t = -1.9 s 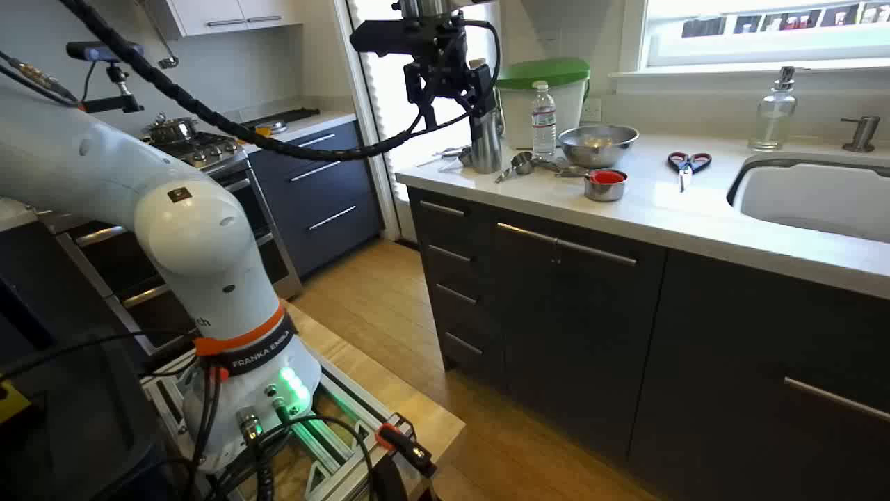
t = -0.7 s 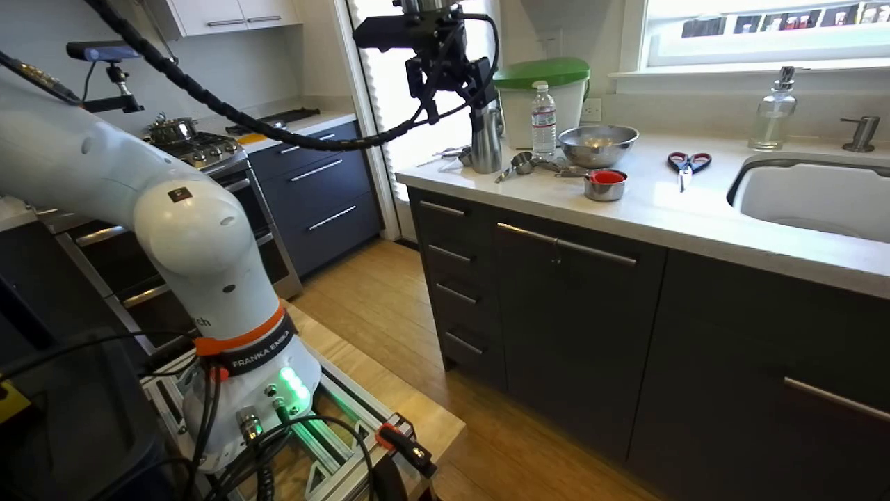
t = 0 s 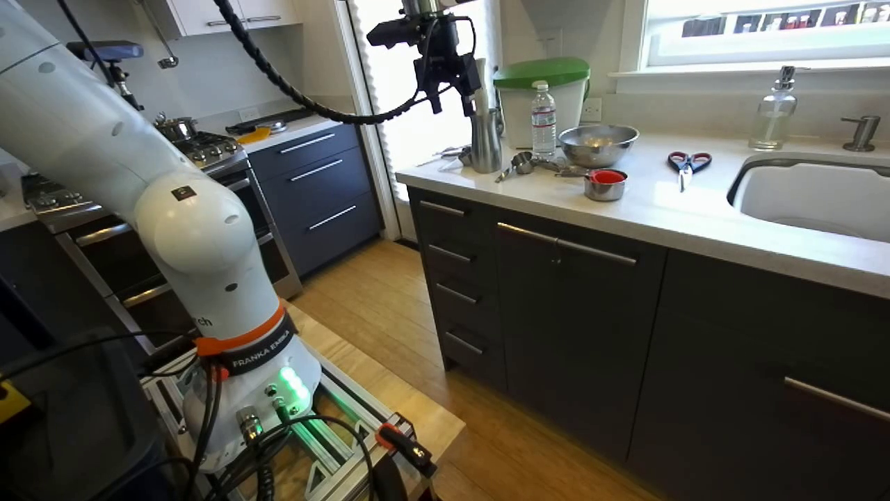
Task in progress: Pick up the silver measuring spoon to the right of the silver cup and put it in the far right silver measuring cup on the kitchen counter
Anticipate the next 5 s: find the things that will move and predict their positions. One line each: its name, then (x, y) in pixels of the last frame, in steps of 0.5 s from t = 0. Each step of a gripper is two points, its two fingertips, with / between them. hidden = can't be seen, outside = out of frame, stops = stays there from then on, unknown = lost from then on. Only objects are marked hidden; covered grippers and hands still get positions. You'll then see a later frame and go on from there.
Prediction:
small silver measuring scoop: (517, 166) (517, 166) (517, 166) (517, 166) (517, 166) (517, 166) (517, 166) (517, 166) (518, 166) (520, 162) (507, 151)
gripper: (470, 116)/(440, 115) (474, 119)/(451, 116) (489, 133)/(468, 126) (499, 151)/(477, 144) (501, 148)/(479, 142) (505, 158)/(482, 151) (509, 169)/(489, 163) (513, 173)/(500, 169) (513, 175)/(505, 172) (515, 171)/(510, 169) (494, 159)/(489, 156)

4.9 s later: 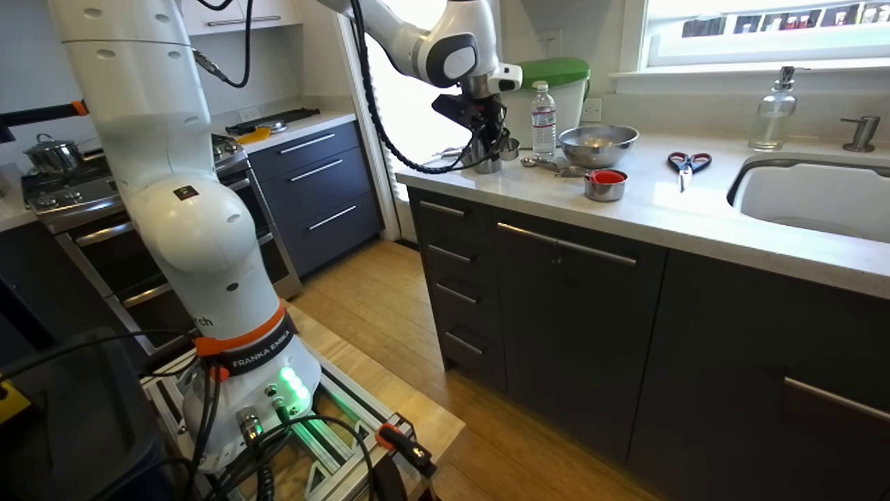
small silver measuring scoop: (503, 150) (528, 156) (543, 156) (558, 157) (572, 158) (585, 160) (593, 164) (594, 168) (595, 173) stops
gripper: (495, 159)/(490, 157) (516, 163)/(511, 160) (539, 162)/(536, 159) (541, 161)/(538, 158) (556, 164)/(554, 161) (568, 163)/(566, 158) (576, 166)/(575, 162) (583, 171)/(583, 167) (579, 175)/(579, 170) (579, 176)/(579, 167) (577, 174)/(578, 159)

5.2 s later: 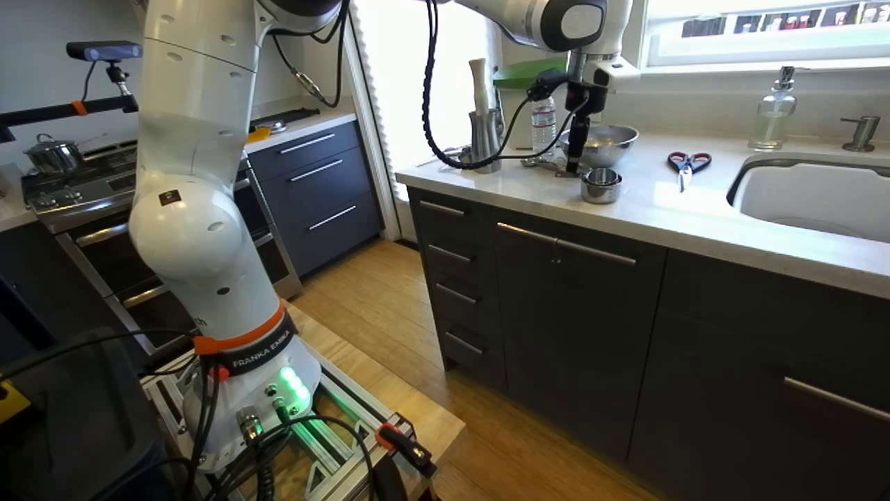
gripper: (572, 172)/(574, 157) (565, 175)/(576, 160) (568, 177)/(586, 161) (567, 183)/(587, 167) (571, 183)/(593, 167) (572, 182)/(594, 165) (570, 183)/(588, 170) (570, 184)/(591, 168) (575, 185)/(598, 168) (584, 188)/(609, 171) (581, 188)/(606, 171)

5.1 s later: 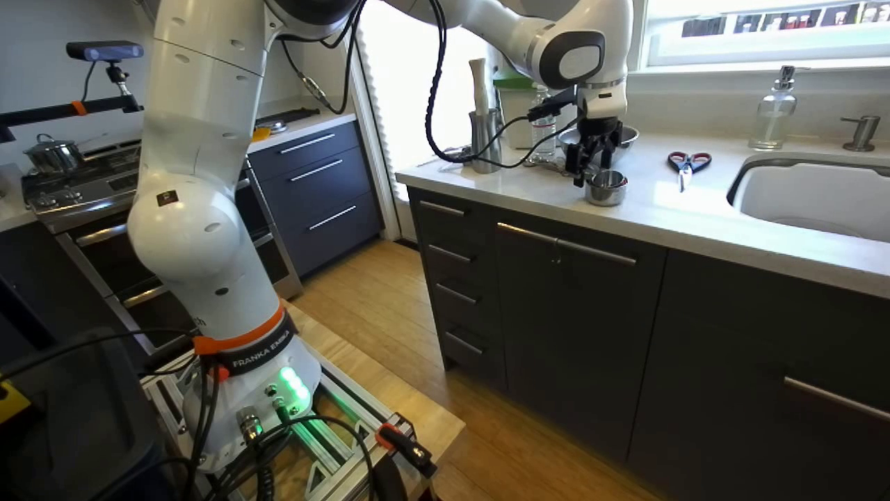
gripper: (580, 186)/(604, 169) (568, 187)/(590, 171) (565, 188)/(585, 173) (570, 186)/(582, 176) (571, 185)/(577, 179) (567, 187)/(578, 177) (579, 183)/(586, 166) (585, 183)/(586, 165) (584, 190)/(584, 178) stops

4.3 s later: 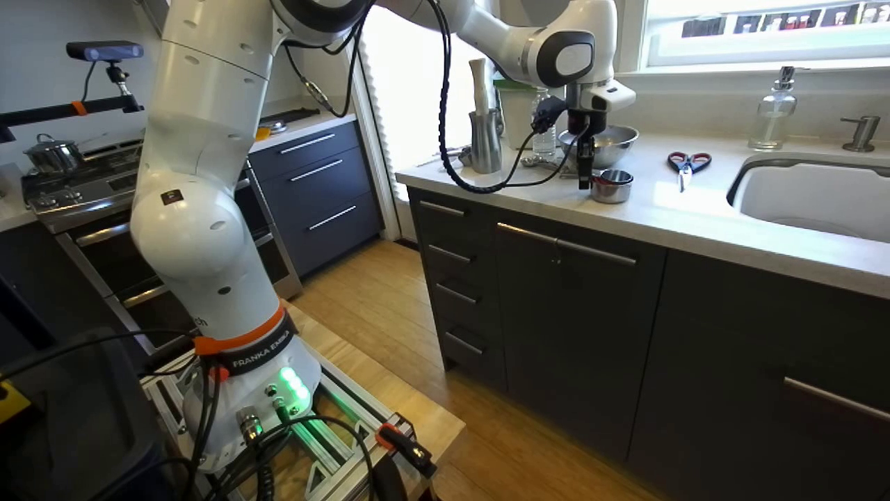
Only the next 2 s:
gripper: (584, 189)/(584, 182) (586, 188)/(585, 184) (587, 187)/(585, 174) (583, 160)/(577, 145) (560, 117)/(541, 112)

